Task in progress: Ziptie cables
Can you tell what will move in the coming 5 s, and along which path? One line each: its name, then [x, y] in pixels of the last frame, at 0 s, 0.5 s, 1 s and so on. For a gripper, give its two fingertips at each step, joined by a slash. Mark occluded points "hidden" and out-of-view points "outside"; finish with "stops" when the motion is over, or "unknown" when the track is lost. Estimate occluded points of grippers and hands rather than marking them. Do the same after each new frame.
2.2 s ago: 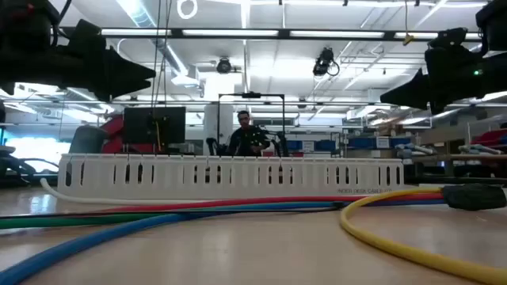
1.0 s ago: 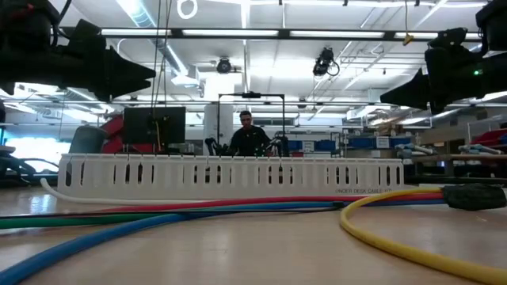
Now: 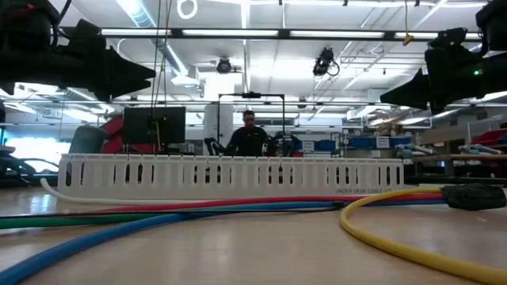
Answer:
robot's left gripper: [152, 84]/[155, 75] [152, 84]/[155, 75] [152, 84]/[155, 75] [152, 84]/[155, 75] [152, 84]/[155, 75] [152, 79]/[155, 69] [153, 80]/[155, 69] [153, 80]/[155, 66] [154, 80]/[154, 73] [169, 57]/[169, 57] [187, 84]/[187, 84]
robot's right gripper: [382, 98]/[382, 98] [382, 98]/[382, 98] [382, 98]/[382, 98] [382, 98]/[382, 98] [382, 98]/[382, 98] [381, 95]/[381, 95] [381, 96]/[381, 96] [381, 96]/[381, 96] [376, 87]/[376, 87] [348, 82]/[348, 82] [332, 104]/[332, 104]

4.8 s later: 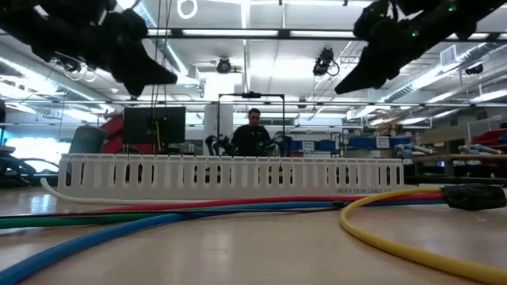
white slotted cable duct: [231, 177] [231, 177] [231, 177] [231, 177] [226, 177] [215, 177] [211, 177] [227, 176] [235, 175] stops
robot's left gripper: [178, 82]/[178, 82] [190, 70]/[190, 70] [189, 74]/[189, 74] [203, 79]/[203, 79] [212, 112]/[212, 112] [231, 128]/[231, 128] [205, 155]/[205, 155] [213, 164]/[213, 164] [218, 162]/[218, 162] [229, 147]/[229, 147] [250, 115]/[250, 115]
robot's right gripper: [336, 90]/[336, 90] [330, 119]/[330, 119] [325, 120]/[324, 121] [337, 111]/[337, 112] [369, 160]/[369, 160] [328, 160]/[328, 160] [326, 159]/[326, 159] [319, 159]/[319, 159] [313, 172]/[313, 172] [303, 160]/[303, 160] [301, 127]/[301, 127]

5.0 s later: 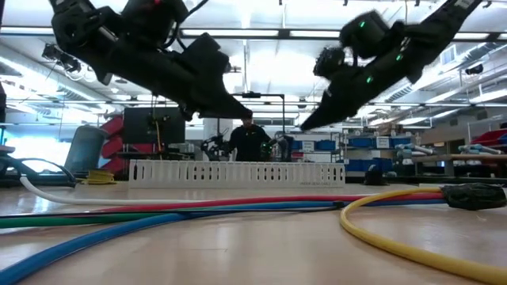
black zip tie: [173, 211] [173, 211] [173, 211] [173, 211] [173, 211] [173, 211] [173, 211] [173, 211] [173, 211] [173, 209] [173, 199]
robot's left gripper: [250, 115]/[250, 115] [213, 98]/[213, 98] [197, 82]/[197, 82] [188, 69]/[188, 69] stops
robot's right gripper: [301, 127]/[301, 127] [322, 123]/[322, 123] [344, 101]/[344, 101] [347, 161]/[347, 161] [340, 165]/[337, 166] [338, 171]/[335, 171] [341, 170]/[335, 171] [326, 183]/[320, 183] [340, 201]/[334, 200] [343, 207]/[339, 206] [335, 203]/[335, 203]

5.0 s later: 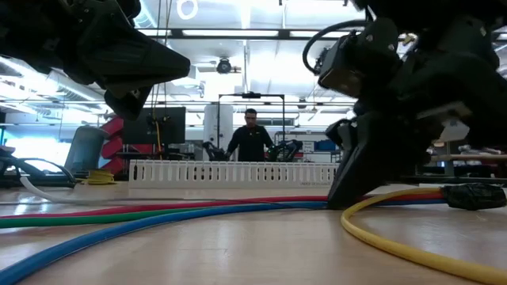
black zip tie: [173, 199] [173, 206] [173, 206] [173, 206] [172, 203] [171, 199] [172, 199] [173, 199] [173, 199] [204, 170] [212, 147]
robot's right gripper: [335, 203]/[335, 203] [330, 151]/[330, 151] [331, 181]/[326, 182] [338, 199]/[333, 199] [330, 222]/[327, 220] [316, 193]/[316, 193] [320, 159]/[320, 159] [340, 190]/[336, 190] [338, 215]/[337, 215] [316, 150]/[316, 150] [308, 140]/[308, 140]

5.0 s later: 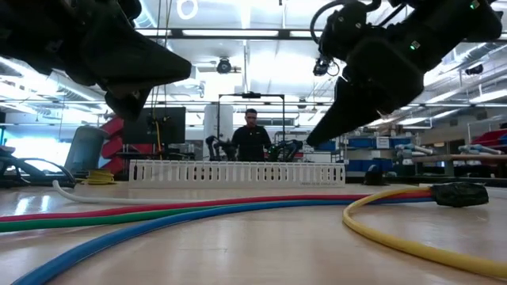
black zip tie: [212, 147] [200, 136] [189, 107] [187, 105] [207, 139] [219, 156] [196, 102] [174, 49] [177, 19] [181, 10] [187, 5]
robot's left gripper: [190, 74]/[190, 74] [207, 137]/[207, 137] [227, 86]/[227, 86] [227, 78]/[227, 78] [226, 90]/[226, 90] [225, 96]/[225, 96] [227, 70]/[227, 70] [249, 35]/[249, 35] [247, 2]/[247, 2] outside outside
robot's right gripper: [308, 140]/[308, 140] [293, 122]/[293, 122] [276, 100]/[276, 100] [274, 96]/[274, 96] [317, 156]/[317, 156] [293, 133]/[294, 133] [263, 77]/[263, 78] [248, 44]/[249, 45] [248, 19]/[248, 20] [252, 15]/[252, 15] [258, 4]/[258, 5]

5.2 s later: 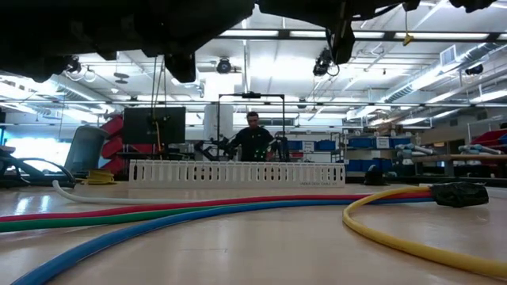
black zip tie: [190, 3] [193, 3] [196, 3] [199, 5] [200, 10] [201, 14] hidden hidden hidden [222, 16] [215, 9]
robot's left gripper: [252, 5]/[252, 5] [252, 5]/[252, 5] [252, 9]/[252, 1] outside outside [252, 10]/[252, 10] outside outside outside [250, 22]/[250, 22] [248, 23]/[248, 23]
robot's right gripper: [260, 1]/[260, 2] [262, 10]/[262, 11] [265, 6]/[265, 6] [265, 7]/[265, 8] [265, 7]/[265, 8] [266, 6]/[266, 6] outside outside outside [293, 24]/[293, 25] [286, 20]/[286, 21]

